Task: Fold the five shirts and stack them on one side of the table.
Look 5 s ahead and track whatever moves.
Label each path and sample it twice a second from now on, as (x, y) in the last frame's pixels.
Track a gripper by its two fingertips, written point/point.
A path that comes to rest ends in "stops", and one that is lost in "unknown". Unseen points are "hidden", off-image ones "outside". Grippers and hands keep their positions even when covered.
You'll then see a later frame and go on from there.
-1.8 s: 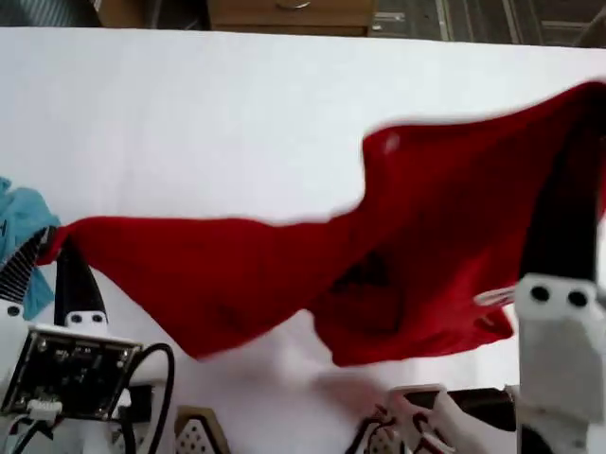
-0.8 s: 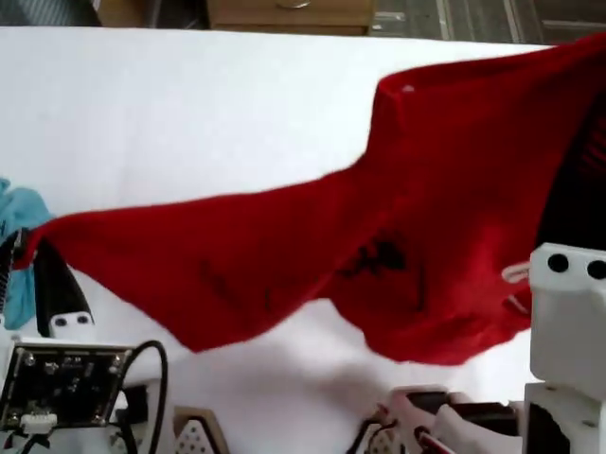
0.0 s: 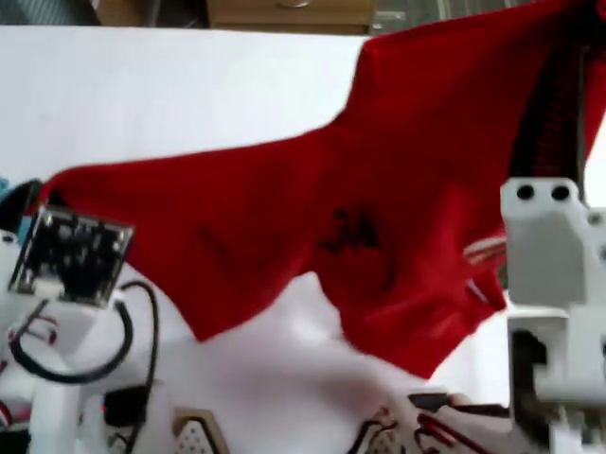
red garment: (365, 197) (327, 202) (289, 208) (284, 206) (279, 203) (278, 223) (278, 239) (282, 242) (287, 243) stops
left gripper: (38, 182)/(53, 189) (26, 179)/(39, 184) (13, 176)/(25, 178) (54, 153)/(64, 155) (95, 131)/(104, 132) (105, 171)/(114, 173) (113, 213)/(121, 215) (134, 244)/(142, 246) (142, 275)/(150, 277) (147, 294)/(159, 298) (149, 305)/(167, 312)
right gripper: (581, 15)/(600, 9) (509, 12)/(526, 7) (437, 9)/(453, 4) (405, 16)/(418, 11) (373, 23)/(383, 19) (369, 92)/(378, 89) (372, 161)/(381, 157) (383, 204)/(391, 200) (396, 237)/(403, 232) (400, 262)/(409, 254) (399, 280)/(411, 270)

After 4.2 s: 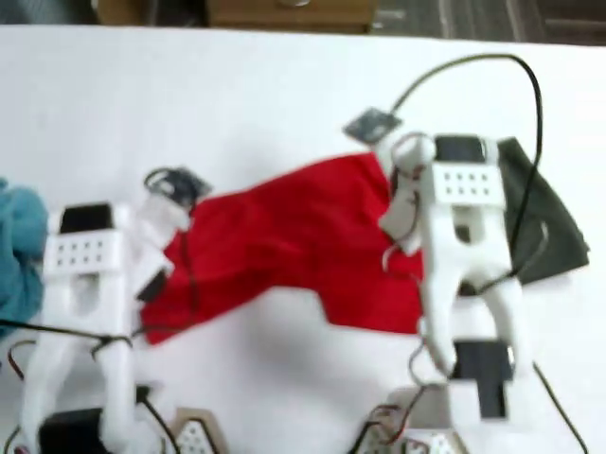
left gripper: (145, 288)/(153, 289) (148, 299)/(162, 304) (150, 310)/(171, 318) (149, 297)/(176, 307) (171, 273)/(194, 284) (189, 260)/(210, 272) (203, 256)/(224, 267) (205, 251)/(226, 261) (187, 245)/(207, 252) (170, 239)/(189, 243) (144, 236)/(163, 239)
right gripper: (401, 251)/(408, 245) (399, 269)/(410, 260) (398, 288)/(412, 276) (385, 297)/(402, 281) (355, 302)/(371, 283) (344, 297)/(359, 277) (346, 284)/(361, 265) (352, 263)/(367, 246) (363, 232)/(379, 218) (373, 200)/(391, 191) (386, 180)/(404, 173)

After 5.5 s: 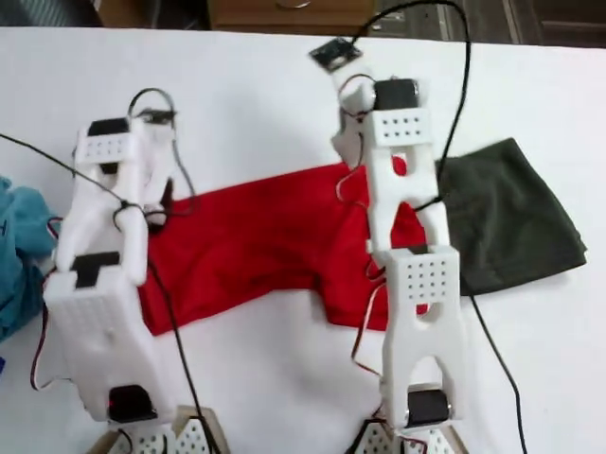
left gripper: (137, 225)/(157, 229) (216, 280)/(235, 293) (233, 263)/(252, 276) (247, 274)/(266, 288) (232, 264)/(251, 276) (198, 233)/(218, 242) (174, 221)/(195, 227) (134, 224)/(156, 227) (126, 226)/(148, 229) (127, 229)/(141, 231) (128, 231)/(140, 232)
right gripper: (358, 170)/(377, 161) (441, 165)/(460, 163) (473, 169)/(493, 171) (479, 170)/(499, 172) (463, 178)/(482, 175) (437, 191)/(453, 180) (419, 268)/(426, 245) (388, 339)/(382, 311) (375, 343)/(368, 314) (375, 337)/(368, 310) (373, 320)/(371, 307)

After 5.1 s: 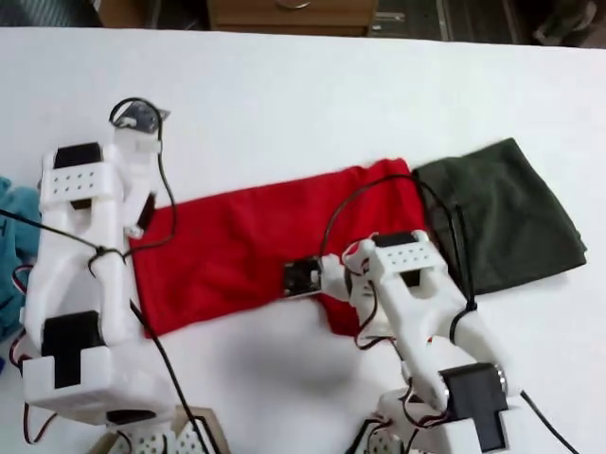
red garment: (287, 249) (287, 250) (287, 250) (287, 250) (285, 248) (281, 245) (276, 241) (272, 238) stops
left gripper: (128, 231)/(140, 233) (128, 231)/(140, 233) (128, 231)/(140, 233) (128, 231)/(140, 233) (128, 231)/(140, 233) (128, 232)/(141, 234) (129, 233)/(141, 235) (129, 234)/(141, 236) (129, 234)/(141, 236) (133, 244)/(146, 247) (99, 238)/(116, 238)
right gripper: (373, 317)/(371, 306) (373, 316)/(371, 306) (373, 336)/(367, 312) (371, 327)/(367, 309) (370, 305)/(369, 297) (366, 281)/(365, 273) (361, 258)/(361, 249) (357, 235)/(357, 227) (355, 219)/(355, 210) (331, 247)/(331, 234) (320, 263)/(321, 242)

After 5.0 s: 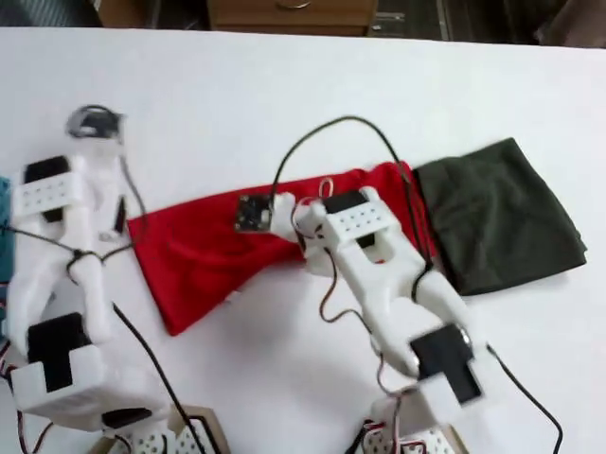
left gripper: (99, 238)/(116, 238) (78, 242)/(93, 239) (76, 243)/(91, 240) outside outside outside outside outside (116, 285)/(163, 280) (119, 280)/(165, 275) (121, 274)/(167, 270)
right gripper: (320, 263)/(321, 242) (294, 238)/(301, 219) (276, 284)/(281, 265) (251, 298)/(256, 279) (226, 312)/(231, 293) (201, 325)/(205, 306) (282, 289)/(292, 271) (363, 252)/(378, 236) (425, 224)/(444, 209) (412, 227)/(430, 212) (398, 231)/(416, 216)

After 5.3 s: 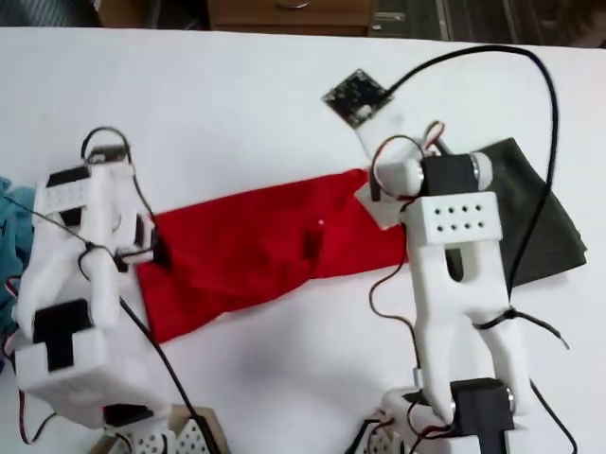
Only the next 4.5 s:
red garment: (272, 242) (272, 242) (272, 242) (272, 241) (254, 239) (236, 236) (264, 233) (293, 233) stops
left gripper: (123, 271)/(169, 267) (122, 273)/(170, 269) (125, 283)/(174, 276) (144, 277)/(167, 277) (139, 242)/(156, 242) (134, 207)/(145, 207) (242, 201)/(251, 204) (334, 218)/(343, 224) (336, 233)/(352, 246) (296, 203)/(319, 217)
right gripper: (390, 233)/(408, 218) (391, 233)/(409, 218) (392, 233)/(410, 218) (392, 233)/(410, 218) (430, 234)/(449, 222) (468, 236)/(488, 226) (536, 270)/(556, 267) (590, 303)/(603, 306) (575, 300)/(590, 303) (527, 289)/(547, 291)

